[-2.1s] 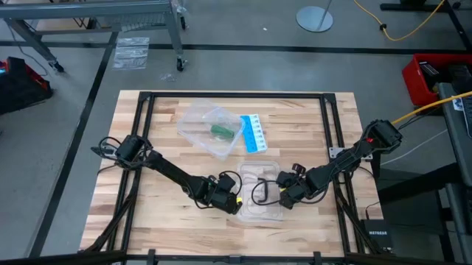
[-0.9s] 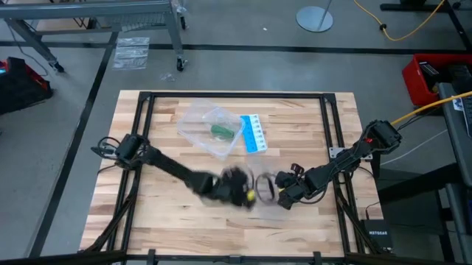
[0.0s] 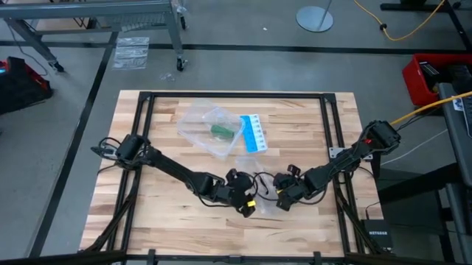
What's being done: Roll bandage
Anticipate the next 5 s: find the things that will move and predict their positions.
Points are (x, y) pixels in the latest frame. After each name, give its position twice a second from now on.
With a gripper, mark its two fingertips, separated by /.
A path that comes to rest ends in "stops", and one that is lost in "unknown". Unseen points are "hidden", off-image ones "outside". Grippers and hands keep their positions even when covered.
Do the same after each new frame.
clear plastic lid with black handle: (257, 185) (256, 187) (259, 184) (256, 185) (252, 188) (244, 187) (242, 187) stops
robot's left gripper: (255, 186)/(259, 192) (255, 188)/(257, 196) (256, 185)/(259, 192) (258, 193)/(260, 200) (251, 194)/(254, 201) (250, 194)/(254, 200) (252, 199)/(256, 203) (252, 197)/(254, 200) (251, 198)/(254, 201) (252, 199)/(254, 203) (254, 202)/(256, 206)
robot's right gripper: (276, 192)/(279, 186) (277, 192)/(279, 186) (276, 193)/(278, 187) (275, 194)/(277, 188) (271, 194)/(272, 188) (263, 191)/(264, 184) (262, 194)/(263, 188) stops

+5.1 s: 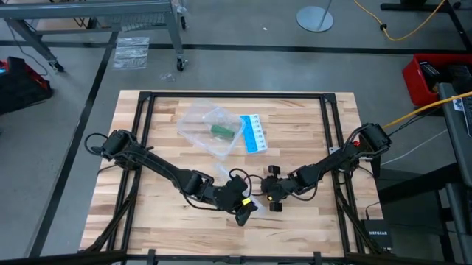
clear plastic lid with black handle: (240, 189) (239, 192) (238, 194) (238, 195) (237, 194) (237, 194) (234, 194) (232, 194) (231, 195) (225, 196) (223, 199)
robot's left gripper: (255, 204)/(257, 207) (255, 207)/(257, 210) (256, 210)/(259, 212) (251, 207)/(254, 208) (248, 202)/(250, 201) (246, 200)/(249, 199) (245, 196)/(248, 194) (244, 196)/(246, 194) (245, 197)/(245, 197) (242, 206)/(242, 206) (239, 214)/(239, 214)
robot's right gripper: (261, 193)/(261, 187) (261, 194)/(261, 187) (260, 192)/(260, 186) (260, 192)/(260, 186) (260, 193)/(260, 186) (260, 193)/(260, 186) (260, 193)/(260, 186) (259, 193)/(259, 186) (259, 192)/(259, 186) (257, 186)/(257, 180) (253, 197)/(251, 193)

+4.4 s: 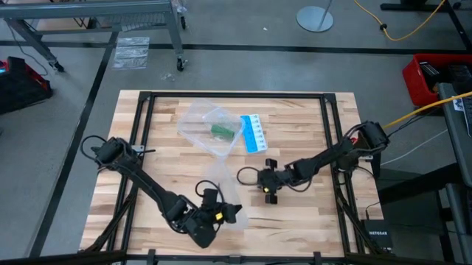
clear plastic lid with black handle: (225, 196) (223, 198) (218, 196) (212, 190) (215, 189) (218, 189) (222, 189) stops
robot's left gripper: (242, 205)/(242, 205) (240, 213)/(240, 213) (230, 212)/(230, 212) (225, 212)/(225, 212) (218, 215)/(218, 215) (220, 218)/(220, 218) (221, 223)/(221, 223) (223, 223)/(223, 223) (225, 225)/(225, 225) (225, 224)/(225, 224) (224, 228)/(224, 228)
robot's right gripper: (258, 187)/(258, 180) (255, 197)/(253, 192) (250, 195)/(248, 190) (241, 186)/(241, 181) (239, 179)/(239, 174) (237, 183)/(237, 174) (231, 190)/(228, 180) (229, 191)/(225, 181) (231, 200)/(225, 189) (229, 201)/(223, 191) (226, 196)/(225, 194)

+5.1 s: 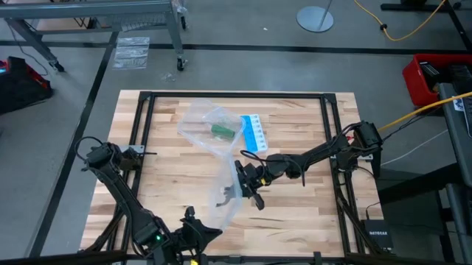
clear plastic lid with black handle: (225, 191) (227, 190) (235, 175) (237, 150) (237, 123) (229, 127) (224, 121) (218, 114) (216, 113) (219, 119) (221, 124)
clear plastic box: (211, 130) (211, 130) (211, 130) (211, 130) (211, 130) (211, 130) (211, 130) (204, 126) (200, 124) stops
green bandage roll: (222, 132) (222, 132) (222, 132) (222, 132) (222, 132) (222, 132) (222, 132) (216, 129) (212, 127) stops
robot's left gripper: (223, 230)/(223, 230) (221, 225)/(221, 225) (209, 213)/(210, 214) (208, 205)/(208, 205) (209, 196)/(210, 197) (210, 190)/(211, 191) (210, 189)/(210, 190) (209, 176)/(209, 176) (211, 162)/(212, 162) (204, 134)/(204, 134) (179, 108)/(179, 109)
robot's right gripper: (226, 198)/(225, 196) (228, 199)/(227, 198) (235, 177)/(235, 176) (240, 148)/(240, 146) (242, 124)/(243, 122) (237, 127)/(237, 126) (233, 122)/(233, 120) (225, 118)/(225, 117) (222, 113)/(222, 111) (226, 118)/(226, 116) (229, 124)/(229, 123)

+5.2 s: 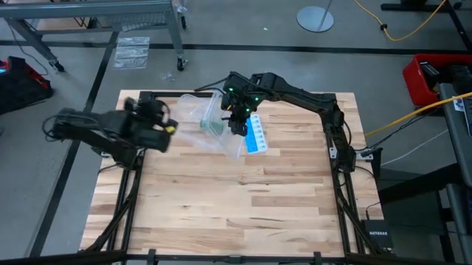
clear plastic lid with black handle: (222, 125) (222, 125) (221, 126) (221, 125) (226, 127) (233, 126) (228, 118) (228, 116) (230, 112) (231, 114) (233, 118)
clear plastic box: (199, 124) (199, 124) (201, 123) (204, 123) (207, 121) (207, 119) (207, 119) (212, 120) (216, 121) (219, 124) (222, 126)
green bandage roll: (212, 127) (212, 127) (214, 126) (217, 125) (217, 123) (214, 122) (215, 122) (219, 123) (223, 124) (226, 126) (230, 128)
robot's left gripper: (166, 103)/(166, 103) (143, 111)/(143, 111) (156, 113)/(156, 113) (171, 113)/(172, 113) (181, 116)/(181, 116) (174, 102)/(174, 102) (175, 103)/(175, 103) (185, 105)/(186, 105) (190, 106)/(190, 106) (195, 112)/(195, 112) (196, 113)/(196, 113)
robot's right gripper: (229, 126)/(229, 124) (229, 126)/(229, 125) (226, 127)/(227, 125) (227, 125)/(227, 124) (230, 126)/(230, 125) (240, 123)/(240, 122) (235, 113)/(235, 111) (234, 112)/(234, 111) (232, 110)/(232, 109) (231, 110)/(231, 108) (228, 115)/(228, 114)

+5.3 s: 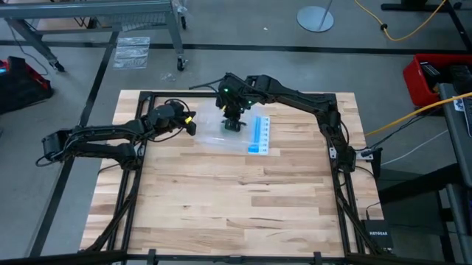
robot's right gripper: (225, 116)/(225, 112) (224, 110)/(225, 105) (252, 114)/(253, 109) (256, 111)/(258, 106) (278, 120)/(280, 116) (281, 131)/(283, 127) (275, 133)/(277, 128) (266, 130)/(268, 126) (259, 135)/(261, 131) stops

